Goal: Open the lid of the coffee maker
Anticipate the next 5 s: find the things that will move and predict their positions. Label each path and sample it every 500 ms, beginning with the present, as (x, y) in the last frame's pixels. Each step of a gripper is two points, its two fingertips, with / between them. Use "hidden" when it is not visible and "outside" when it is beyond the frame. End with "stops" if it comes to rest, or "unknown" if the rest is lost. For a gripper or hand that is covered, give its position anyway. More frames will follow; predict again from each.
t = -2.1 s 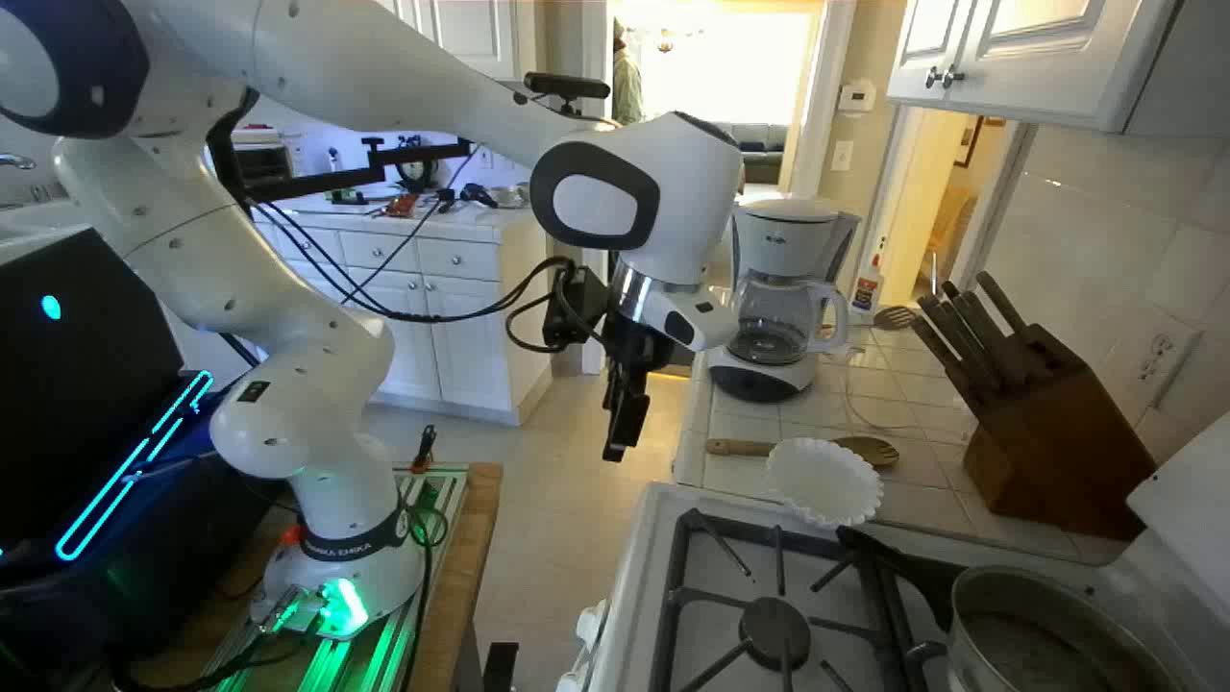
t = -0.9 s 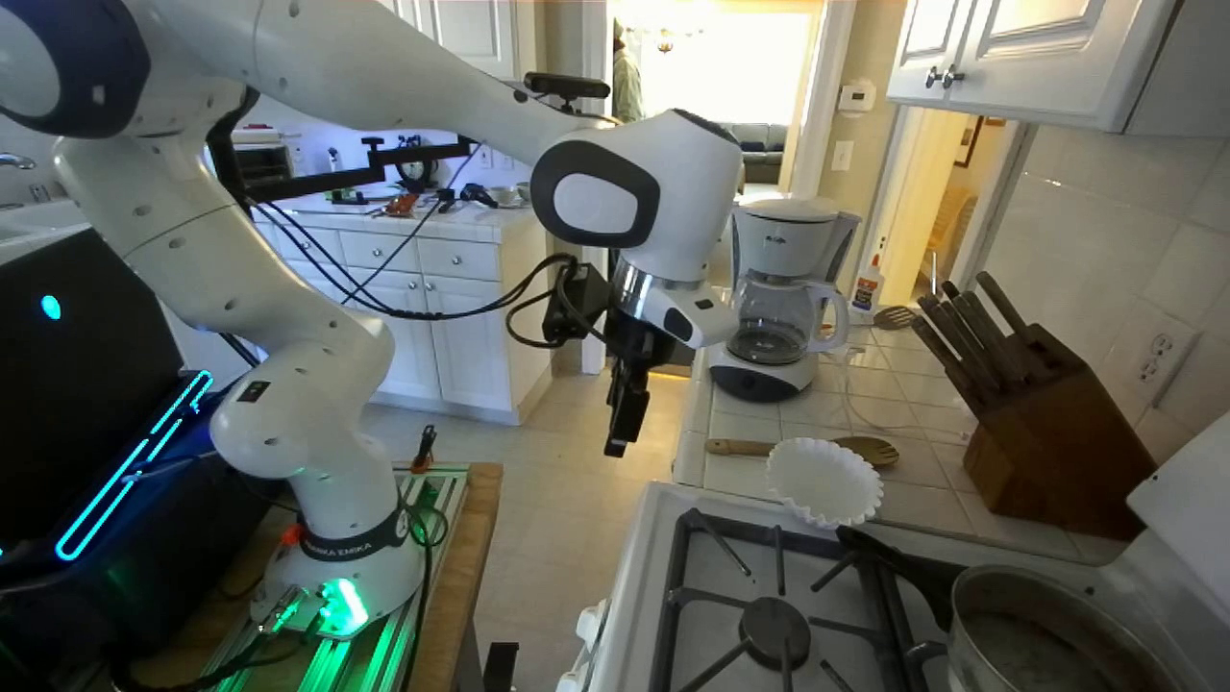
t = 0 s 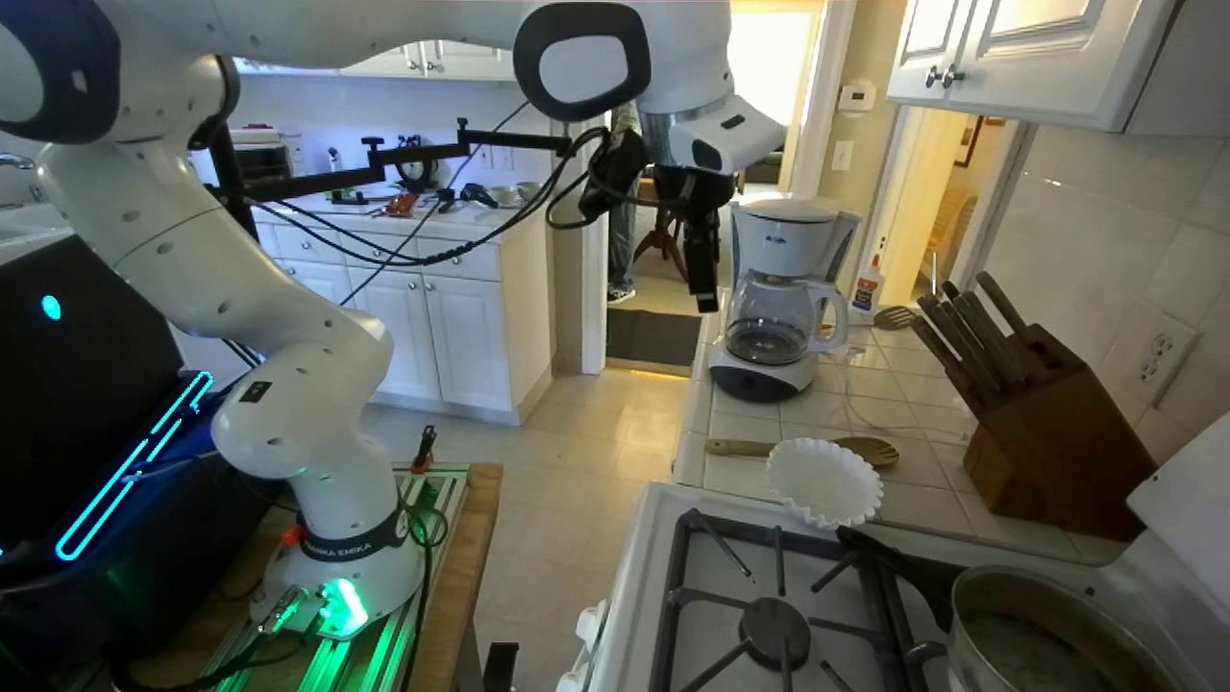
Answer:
gripper: (709, 313)/(711, 269) (759, 209)/(756, 158) (771, 206)/(769, 150) (763, 245)/(761, 190) (766, 243)/(763, 189) (763, 239)/(760, 185) (776, 229)/(776, 173) (776, 233)/(778, 178) (787, 220)/(788, 164) (790, 206)/(788, 150) (792, 169)/(786, 113)

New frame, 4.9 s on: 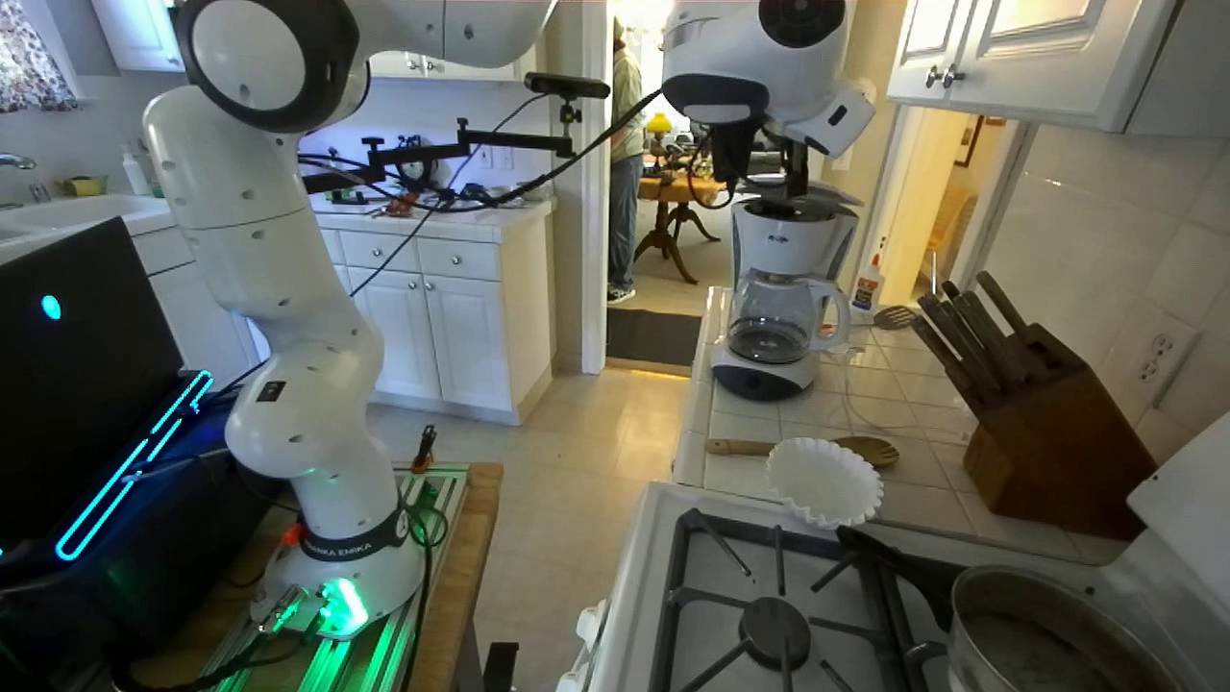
white coffee maker lid: (798, 190) (799, 167) (803, 150) (809, 137) (812, 135) (813, 135) stops
gripper: (792, 185)/(788, 128) (794, 137)/(783, 83) (805, 108)/(791, 56) (811, 84)/(794, 36) (819, 78)/(802, 31) (807, 77)/(790, 31) (807, 76)/(791, 30) (781, 79)/(763, 35) (799, 18)/outside outside (807, 21)/outside

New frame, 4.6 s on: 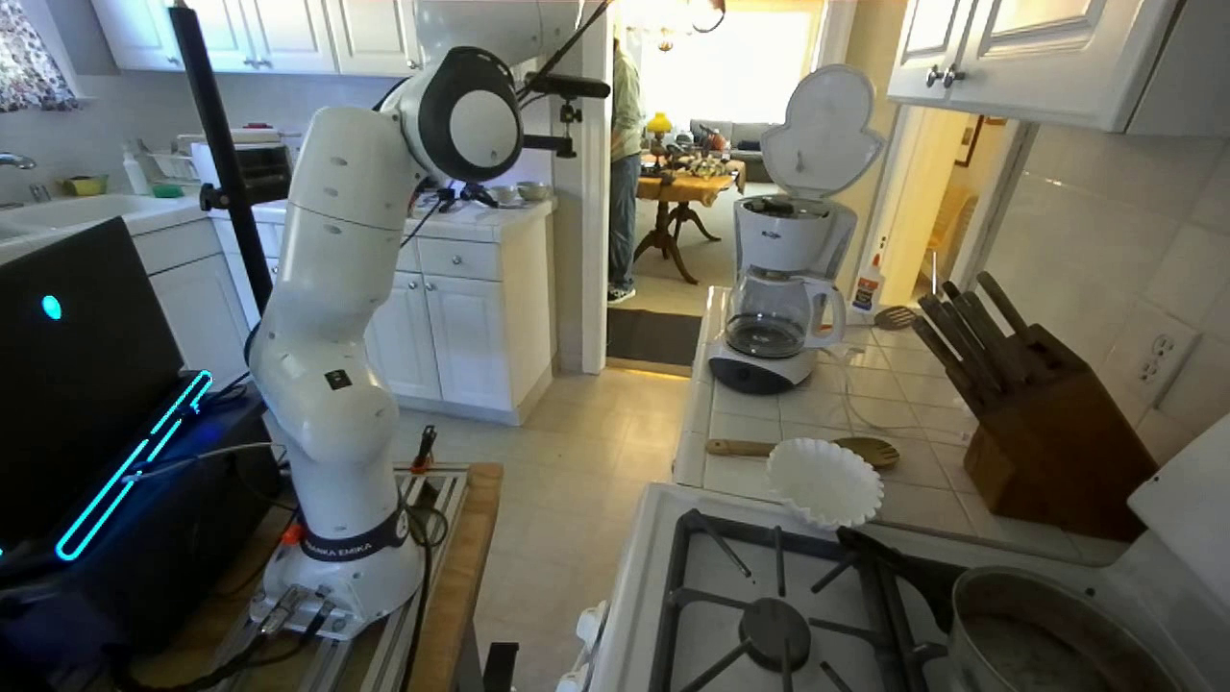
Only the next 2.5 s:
gripper: outside (802, 32)/outside (777, 90)/(805, 43) (725, 175)/(780, 137) (641, 267)/(710, 238) unknown

